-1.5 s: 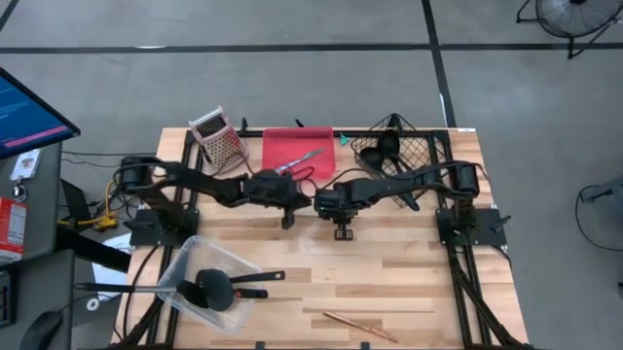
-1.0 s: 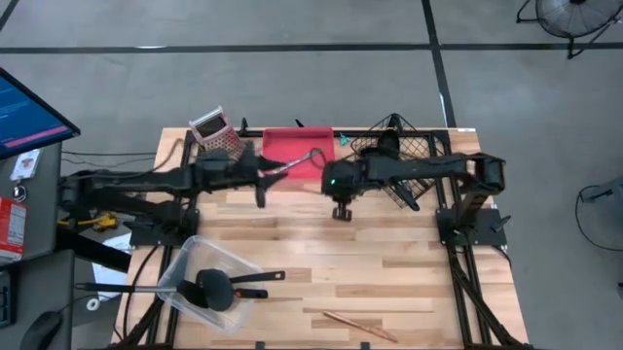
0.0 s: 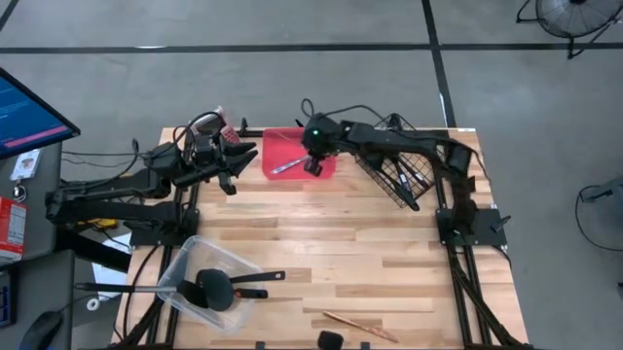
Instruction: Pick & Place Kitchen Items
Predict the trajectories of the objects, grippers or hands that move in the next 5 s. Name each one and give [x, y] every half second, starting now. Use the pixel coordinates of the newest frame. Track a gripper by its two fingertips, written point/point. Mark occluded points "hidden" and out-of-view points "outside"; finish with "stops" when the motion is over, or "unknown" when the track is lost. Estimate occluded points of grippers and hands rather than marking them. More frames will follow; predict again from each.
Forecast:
copper table knife: [304, 145] [303, 151] [302, 156] stops
copper table knife: [360, 327] [360, 327] [360, 327] [360, 327] [360, 327] [360, 327] [360, 327] [360, 323] [361, 314] [335, 258] [326, 250]
robot's left gripper: [256, 144]/[258, 149] [256, 143]/[258, 149] [255, 142]/[257, 148] [261, 150]/[263, 156] [283, 172]/[284, 177] [281, 181]/[281, 186] [281, 182]/[281, 188] stops
robot's right gripper: [309, 148]/[309, 148] [307, 154]/[307, 154] [308, 156]/[309, 154] [321, 152]/[326, 140] [375, 231]/[379, 219] [361, 300]/[366, 285] [345, 319]/[349, 304] [342, 328]/[348, 314] [342, 304]/[343, 298] [319, 259]/[320, 255] [310, 250]/[311, 246]

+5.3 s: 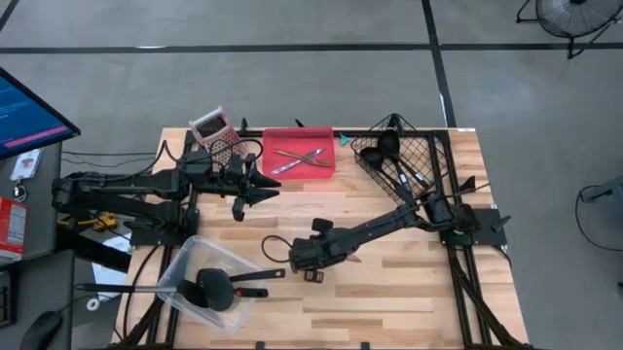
copper table knife: [326, 252] [324, 254] [318, 250] [310, 241] [298, 221] [290, 175] [290, 149] [297, 146] [299, 156] stops
robot's left gripper: [281, 185]/[280, 192] [258, 177]/[256, 184] [229, 167]/[225, 174] [231, 169]/[228, 176] [226, 168]/[222, 175] [220, 168]/[216, 175] [224, 170]/[221, 177] [227, 173]/[223, 179] [227, 173]/[224, 179] [227, 172]/[224, 178] [216, 170]/[216, 171]
robot's right gripper: [310, 250]/[311, 246] [308, 252]/[309, 248] [304, 249]/[305, 245] [295, 241]/[296, 237] [285, 227]/[286, 223] [275, 178]/[275, 174] [279, 135]/[280, 132] [289, 141]/[291, 137] [291, 146]/[295, 139] [298, 118]/[303, 107] [408, 124]/[408, 113]

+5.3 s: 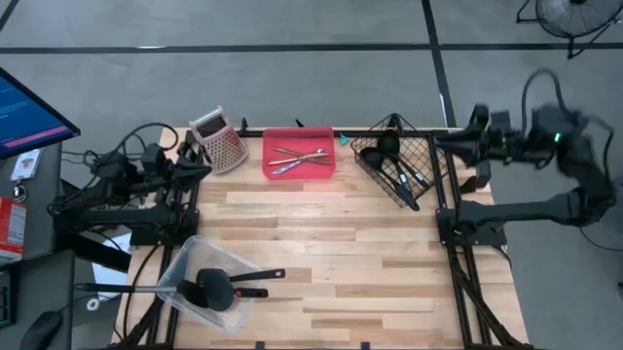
robot's left gripper: [214, 168]/[214, 168] [235, 181]/[235, 182] [243, 192]/[243, 192] [245, 193]/[245, 193] [245, 185]/[245, 185] [243, 189]/[243, 190] stops
robot's right gripper: [434, 143]/[435, 137] [410, 173]/[409, 169] [407, 191]/[405, 187] [400, 198]/[399, 197] [394, 204]/[393, 204] [394, 205]/[393, 203] [397, 214]/[397, 212] stops

